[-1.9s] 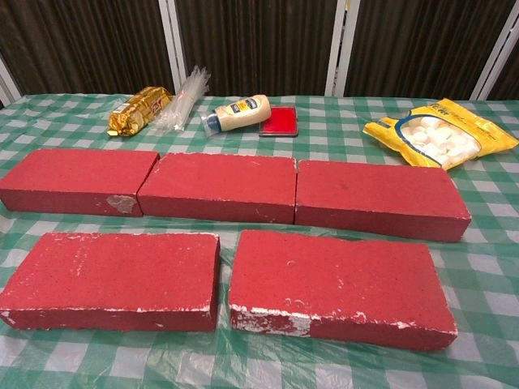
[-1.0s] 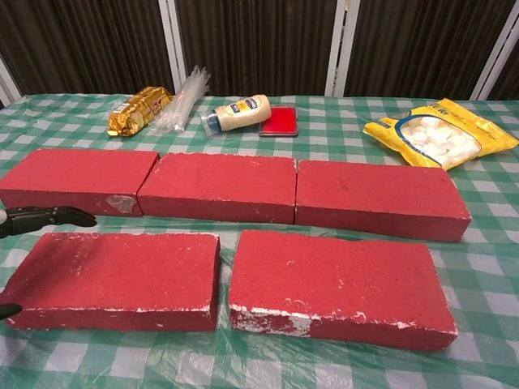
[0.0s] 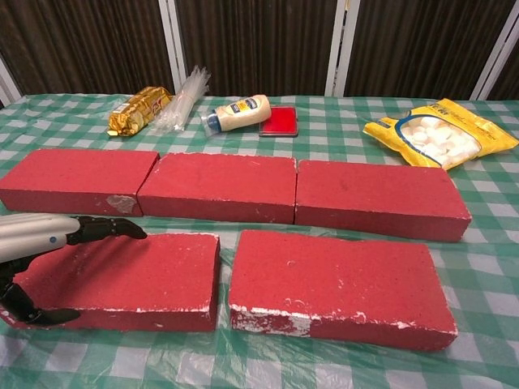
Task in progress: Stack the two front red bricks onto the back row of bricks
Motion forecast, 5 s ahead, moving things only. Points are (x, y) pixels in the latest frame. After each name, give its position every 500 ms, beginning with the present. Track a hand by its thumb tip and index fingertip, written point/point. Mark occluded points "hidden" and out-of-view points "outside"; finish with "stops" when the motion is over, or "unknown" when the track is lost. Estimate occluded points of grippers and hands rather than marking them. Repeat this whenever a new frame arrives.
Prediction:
red brick with lightly chipped edges: (114, 281) (114, 281) (114, 280) (113, 276) (112, 272) (101, 266) (111, 200) (139, 158) (151, 145) (149, 153) (147, 159)
left robot hand: (81, 314)/(147, 237) (85, 315)/(152, 240) (86, 311)/(152, 238) (88, 308)/(152, 237) (88, 305)/(153, 234) (78, 298)/(141, 227) (85, 234)/(146, 161) (117, 180)/(170, 124) (131, 161)/(181, 115) (130, 168)/(179, 124) (128, 175)/(176, 132)

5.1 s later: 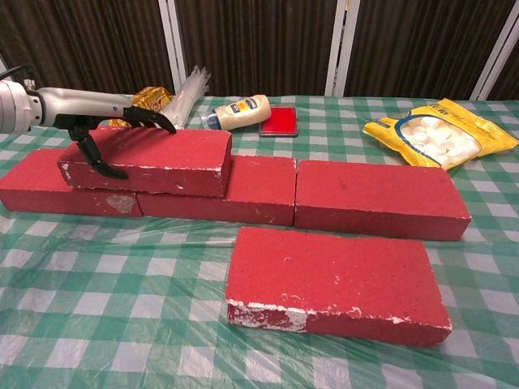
left robot hand: (128, 176)/(175, 133) (130, 177)/(178, 133) (134, 170)/(180, 130) (135, 173)/(183, 132) (133, 174)/(183, 132) (96, 162)/(150, 108) outside outside outside outside outside
right robot hand: outside outside outside outside outside outside (457, 328)/(392, 207) (399, 349)/(346, 235) (371, 332)/(330, 229) (370, 337)/(328, 233) (371, 320)/(337, 227)

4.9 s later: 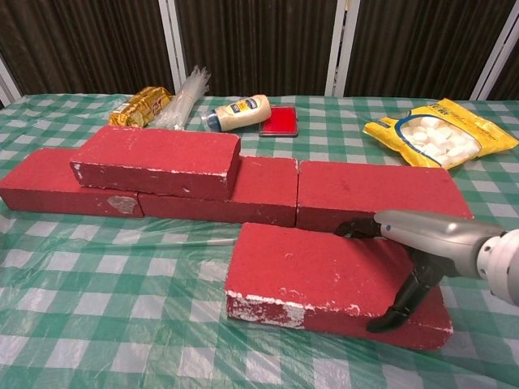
red brick with large white worn patch: (335, 284) (349, 246) (348, 156) (365, 141) (344, 160) (330, 167) (320, 166) (313, 167) stops
right robot hand: (367, 327)/(334, 235) (387, 293)/(349, 193) (384, 190)/(346, 111) (397, 165)/(359, 105) (375, 183)/(340, 125) (359, 190)/(327, 132) (348, 189)/(319, 130) (340, 191)/(312, 127) (342, 193)/(313, 130) (347, 195)/(316, 133) (376, 157)/(350, 88)

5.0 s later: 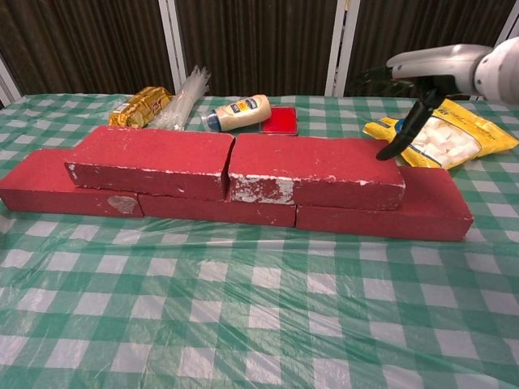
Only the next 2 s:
right robot hand: (376, 157)/(350, 88) (445, 164)/(429, 118) (415, 199)/(403, 165) (402, 206)/(390, 166) (465, 193)/(441, 126)

